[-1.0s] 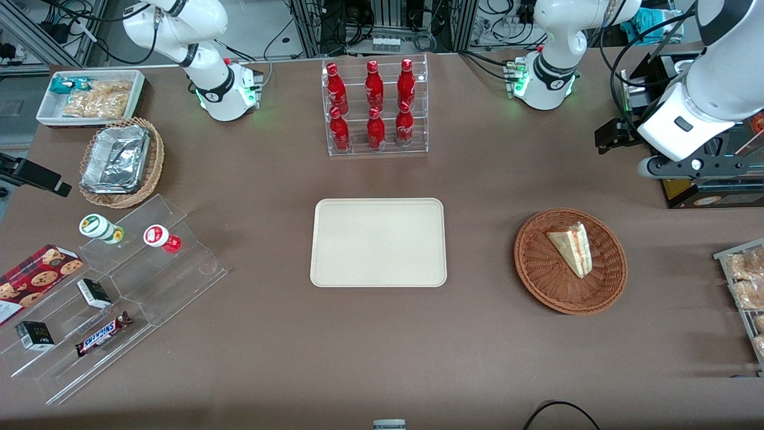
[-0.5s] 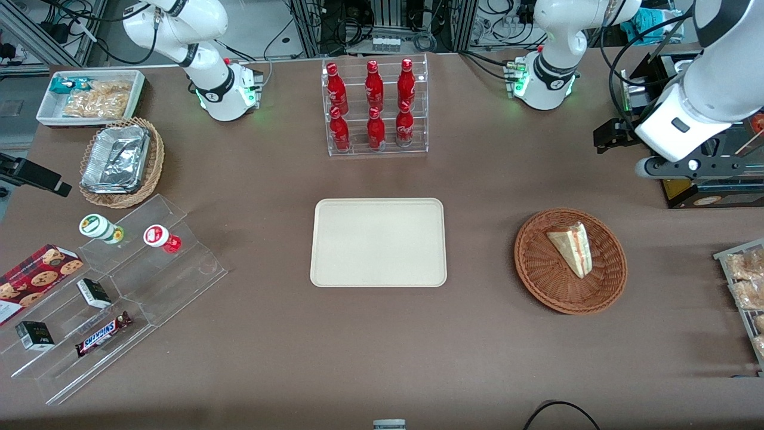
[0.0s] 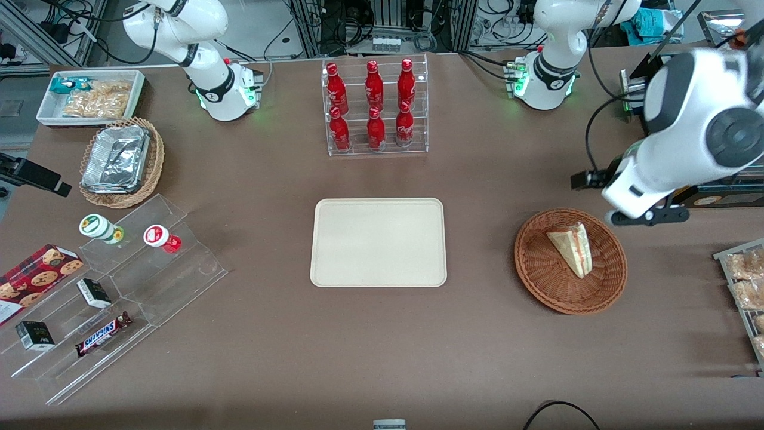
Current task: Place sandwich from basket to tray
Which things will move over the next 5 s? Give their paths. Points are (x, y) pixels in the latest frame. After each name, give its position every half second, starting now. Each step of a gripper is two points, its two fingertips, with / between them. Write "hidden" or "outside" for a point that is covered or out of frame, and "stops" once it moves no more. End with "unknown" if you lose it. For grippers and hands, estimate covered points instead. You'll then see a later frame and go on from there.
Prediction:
triangular sandwich: (572, 248) (572, 248) (572, 248) (572, 248) (572, 248) (572, 248) (497, 240) (424, 233) (382, 229) stops
gripper: (579, 185)/(621, 182) (564, 215)/(598, 205) (555, 234)/(585, 220) (557, 237)/(585, 223) (564, 245)/(587, 233) (569, 243)/(575, 240) (506, 222)/(513, 221) (422, 215)/(428, 215) (380, 214)/(389, 213) (370, 227)/(395, 223) (436, 219)/(474, 205)

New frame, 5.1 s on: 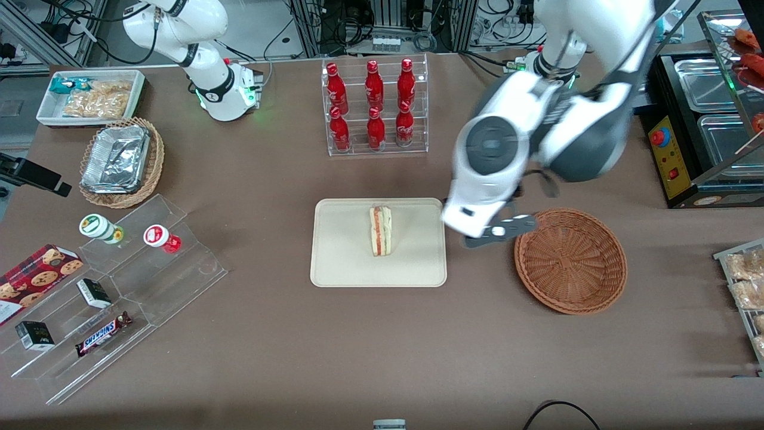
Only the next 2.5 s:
gripper: (462, 213)/(502, 201) (581, 182)/(627, 173) (609, 149)/(657, 142) (592, 151)/(641, 148) (588, 150)/(637, 147) (583, 139)/(635, 138)

